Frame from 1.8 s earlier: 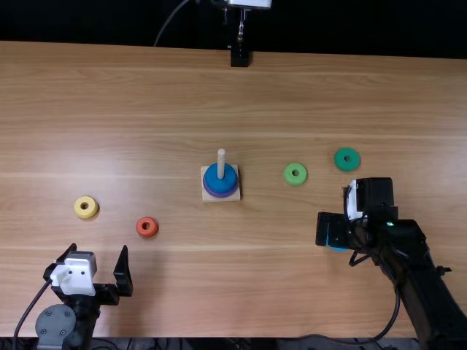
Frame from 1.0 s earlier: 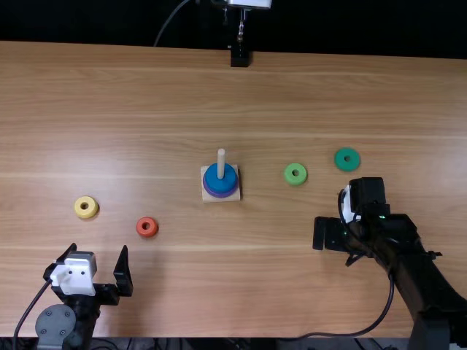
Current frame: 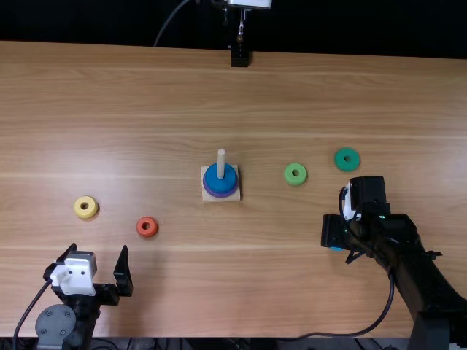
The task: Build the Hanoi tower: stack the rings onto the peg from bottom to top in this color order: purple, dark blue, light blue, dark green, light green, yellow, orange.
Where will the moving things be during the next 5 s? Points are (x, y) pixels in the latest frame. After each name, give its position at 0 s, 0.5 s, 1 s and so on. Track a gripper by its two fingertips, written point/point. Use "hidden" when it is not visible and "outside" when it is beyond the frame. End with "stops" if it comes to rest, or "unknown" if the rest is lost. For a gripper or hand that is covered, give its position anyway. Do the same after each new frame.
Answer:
light blue ring: (338, 238) (326, 230) (296, 187) hidden hidden hidden hidden hidden hidden hidden hidden
robot's right gripper: (323, 227)/(350, 230) (308, 222)/(338, 220) (269, 177)/(301, 169) (229, 146)/(261, 135) (210, 147)/(241, 135) (199, 150)/(229, 137) (197, 151)/(228, 138) (197, 151)/(227, 138) (197, 151)/(227, 138) (197, 151)/(227, 138) (201, 148)/(231, 136)

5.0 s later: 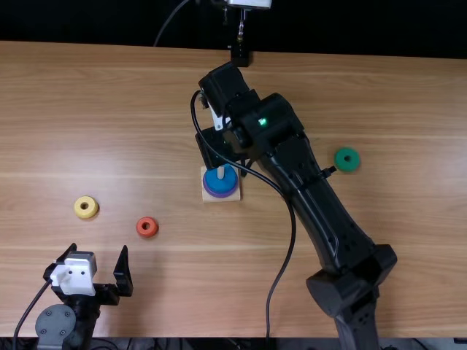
light blue ring: hidden hidden hidden hidden hidden (221, 154) (219, 161) (219, 174) stops
robot's right gripper: (201, 148)/(231, 136) (202, 148)/(232, 136) (202, 148)/(232, 136) (202, 148)/(232, 136) (200, 149)/(231, 136) (198, 150)/(228, 138) (197, 155)/(226, 143) (193, 156)/(228, 141) (208, 123)/(253, 109) (306, 117)/(351, 118) (321, 130)/(364, 135)

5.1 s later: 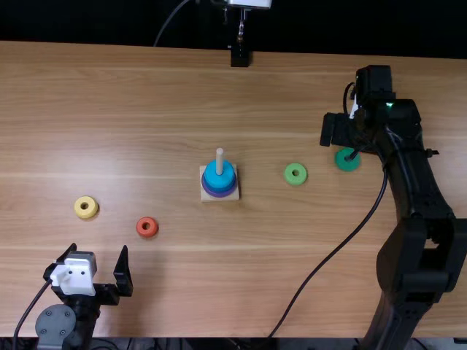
dark green ring: (347, 159) (347, 159) (347, 159) (347, 159) (346, 159) (344, 160) (332, 165) (298, 160) (262, 147) hidden hidden
robot's right gripper: (324, 128)/(367, 134) (329, 132)/(370, 139) (326, 141)/(366, 147) (323, 143)/(363, 148) (324, 143)/(362, 149) (331, 147)/(355, 150) (326, 156)/(351, 159) (281, 151)/(309, 147) (229, 135)/(258, 125) (214, 137)/(243, 125) (204, 144)/(232, 132)

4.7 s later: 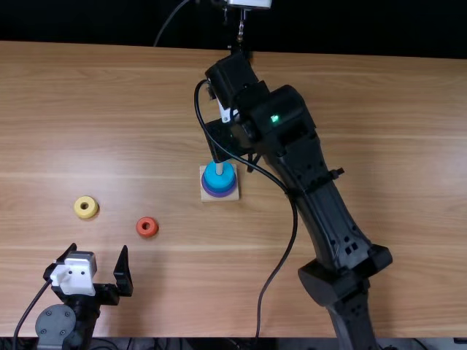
dark green ring: hidden hidden (220, 155) (219, 155) (219, 159) (219, 168) stops
robot's right gripper: (208, 140)/(237, 129) (202, 146)/(230, 134) (198, 150)/(226, 137) (197, 151)/(225, 138) (197, 151)/(226, 138) (186, 143)/(225, 128) (220, 125)/(263, 117) (259, 139)/(301, 136) (274, 155)/(314, 154) (276, 159)/(316, 158) (276, 162)/(317, 162)

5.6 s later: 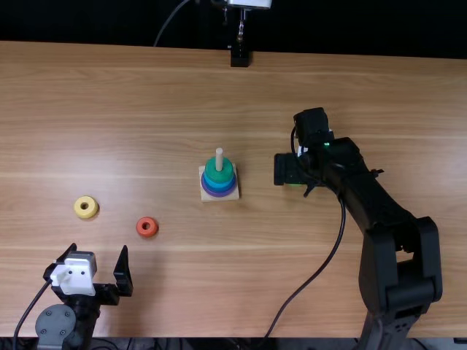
light green ring: (296, 174) (296, 174) (296, 174) (296, 174) (295, 174) (294, 174) (287, 170) hidden hidden (220, 153) (219, 156)
robot's right gripper: (277, 168)/(317, 167) (277, 167)/(317, 167) (277, 167)/(317, 167) (277, 167)/(317, 166) (275, 167)/(315, 167) (284, 168)/(306, 168) (270, 165)/(296, 161) (226, 131)/(254, 123) (200, 144)/(227, 134) (200, 145)/(226, 135) (199, 148)/(225, 139)

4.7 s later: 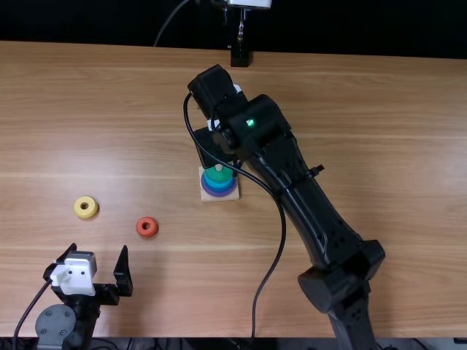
light green ring: (220, 153) (219, 159) (219, 167) stops
robot's right gripper: (199, 147)/(225, 137) (202, 155)/(227, 145) (197, 158)/(232, 145) (190, 118)/(234, 104) (354, 127)/(405, 137) (371, 205)/(424, 212) (352, 231)/(402, 233) (341, 235)/(391, 234) (339, 240)/(388, 238) stops

